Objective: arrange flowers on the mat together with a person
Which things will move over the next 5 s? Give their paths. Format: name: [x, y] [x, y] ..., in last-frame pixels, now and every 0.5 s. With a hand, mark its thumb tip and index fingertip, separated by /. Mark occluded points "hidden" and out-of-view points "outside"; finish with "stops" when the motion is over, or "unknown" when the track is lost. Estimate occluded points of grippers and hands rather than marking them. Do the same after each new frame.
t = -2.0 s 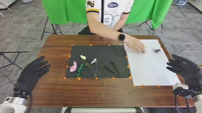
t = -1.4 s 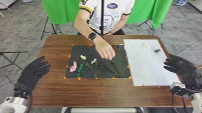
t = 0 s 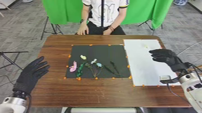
dark blue flower: hidden [157, 51] [157, 51] [157, 51] [157, 51] [157, 51] [157, 51] [136, 45] [126, 50] [115, 54] [110, 56]
right robot hand: [153, 59]/[149, 52] [158, 57]/[157, 47] [158, 58]/[157, 47] [156, 55]/[156, 47] [157, 52]/[157, 46] [157, 53]/[157, 48] [156, 52]/[155, 48] [137, 47]/[135, 44] [126, 51]/[124, 47] [115, 55]/[113, 51] [110, 57]/[108, 53]

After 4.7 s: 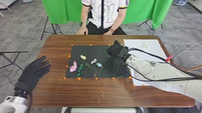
dark blue flower: [111, 56] [109, 57] [108, 58] [111, 54] [111, 55] [109, 60] [109, 62] stops
right robot hand: [111, 56]/[108, 53] [109, 58]/[107, 54] [108, 61]/[106, 55] [113, 58]/[110, 50] [114, 56]/[111, 51] [113, 55]/[110, 51] [118, 60]/[115, 56] [121, 68]/[119, 65] [120, 74]/[117, 71] [115, 74]/[113, 71] [117, 69]/[115, 66]
human hand on the left: [87, 34]/[84, 35] [87, 34]/[84, 35] [88, 34]/[84, 35] [88, 34]/[84, 35] [88, 34]/[84, 35] [88, 34]/[84, 35] [89, 31]/[87, 34] [110, 27]/[110, 32] [118, 24]/[117, 28] [95, 22]/[95, 24] [98, 34]/[96, 36]

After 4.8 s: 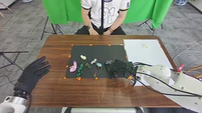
cream flower with yellow centre: [146, 47] [146, 47] [146, 47] [146, 47] hidden [120, 67] [119, 69] stops
right robot hand: [111, 75]/[110, 72] [124, 61]/[122, 57] [145, 52]/[143, 44] [160, 56]/[157, 62] [156, 57]/[153, 62] [153, 56]/[150, 61] [151, 55]/[149, 60] [150, 54]/[148, 59] [150, 53]/[147, 58] [149, 53]/[147, 58] [148, 54]/[145, 58]
human hand on the left: [98, 34]/[96, 36] [98, 34]/[96, 36] [98, 34]/[96, 36] [109, 24]/[108, 27] [147, 46]/[151, 49] [128, 60]/[129, 63] [106, 36]/[107, 40] [91, 27]/[89, 30] [87, 34]/[83, 35] stops

